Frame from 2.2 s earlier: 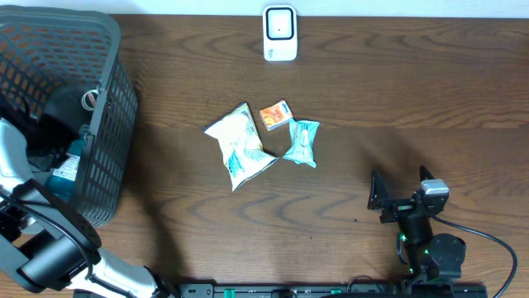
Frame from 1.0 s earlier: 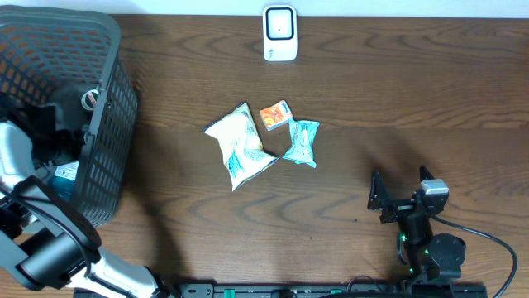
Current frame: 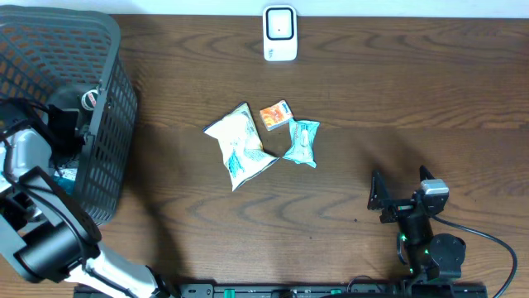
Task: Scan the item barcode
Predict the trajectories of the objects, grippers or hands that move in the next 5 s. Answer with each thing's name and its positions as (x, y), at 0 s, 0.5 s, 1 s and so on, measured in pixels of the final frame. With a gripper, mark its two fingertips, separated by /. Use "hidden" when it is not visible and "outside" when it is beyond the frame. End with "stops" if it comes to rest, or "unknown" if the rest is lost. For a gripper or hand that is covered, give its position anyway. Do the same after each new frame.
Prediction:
blue mouthwash bottle: (68, 166) (68, 165) (66, 161) (59, 141) (100, 95) (175, 83) (303, 122) (335, 129) (309, 132) (309, 139) (311, 141)
light teal pouch: (302, 142) (302, 142) (302, 142) (302, 142) (302, 142) (302, 142) (302, 142) (302, 142) hidden (279, 132) (279, 132)
robot's left gripper: (62, 156)/(101, 155) (71, 150)/(93, 148) (66, 150)/(87, 146) (35, 127)/(59, 119) (9, 62)/(38, 54) (200, 45)/(223, 55) (313, 102)/(332, 111) (339, 107)/(357, 112) (303, 112)/(320, 114) (314, 98)/(348, 112) (85, 45)/(135, 32)

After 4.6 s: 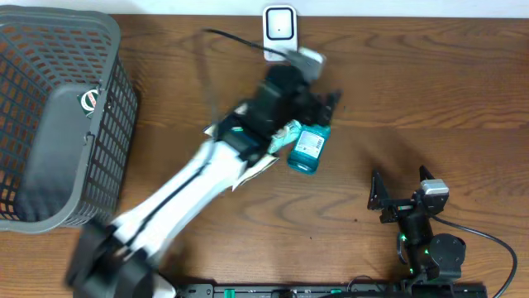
robot's left gripper: (299, 75)/(338, 91) (44, 59)/(90, 37) (39, 110)/(70, 83) (70, 109)/(105, 93) (79, 108)/(113, 94) (79, 107)/(113, 92) (74, 108)/(103, 93) (54, 128)/(73, 114) (14, 87)/(33, 68) (137, 39)/(155, 29) (304, 92)/(326, 93)

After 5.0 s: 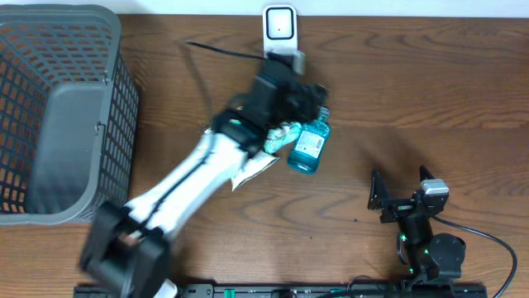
robot's left gripper: (304, 92)/(326, 93) (351, 145)/(370, 154) (335, 145)/(357, 171) (297, 82)/(329, 109) (218, 41)/(268, 74) (114, 73)/(195, 101) outside/(53, 169) outside outside outside (57, 205)/(126, 206)

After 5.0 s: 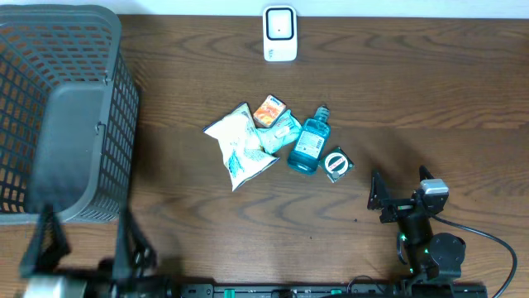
robot's left gripper: (57, 205)/(126, 206) (136, 164)/(180, 166) (147, 173)/(189, 175) (144, 169)/(186, 169) stops
robot's right gripper: (376, 170)/(419, 167) (376, 170)/(419, 167) (376, 170)/(419, 167) (376, 170)/(419, 167) (376, 170)/(419, 167) (376, 170)/(419, 167) (395, 162)/(444, 154) (405, 154)/(455, 146) (367, 101)/(400, 93) (327, 110)/(357, 101) (321, 126)/(361, 118)

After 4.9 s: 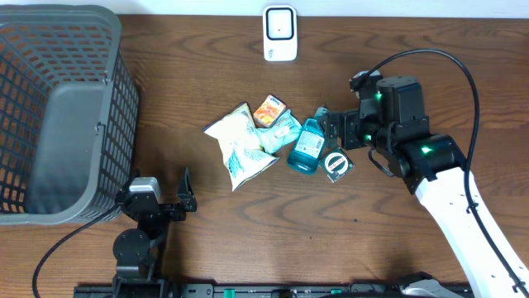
small dark box with round white label: (336, 164) (336, 165) (335, 167) (328, 178) (313, 171) (294, 147) (275, 123) (281, 63) (286, 16) (301, 14) (400, 54)
robot's right gripper: (320, 119)/(360, 112) (313, 168)/(346, 155) (319, 168)/(346, 155) (327, 176)/(344, 173) (293, 183)/(308, 187) (287, 181)/(301, 187) (270, 133)/(282, 135) (279, 31)/(295, 29) (276, 11)/(292, 9) (274, 3)/(291, 2) (349, 20)/(367, 22)

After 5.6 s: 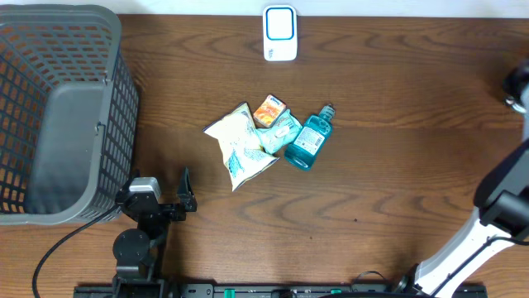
small dark box with round white label: (517, 101) (518, 139) (513, 143) stops
robot's right gripper: outside (524, 125)/outside (505, 86)/outside (339, 77)/(369, 96) (286, 131)/(315, 135) (303, 146)/(323, 148) (317, 150)/(325, 150) (316, 151)/(321, 151) (315, 153)/(324, 153) (313, 148)/(323, 148) (312, 142)/(318, 143)

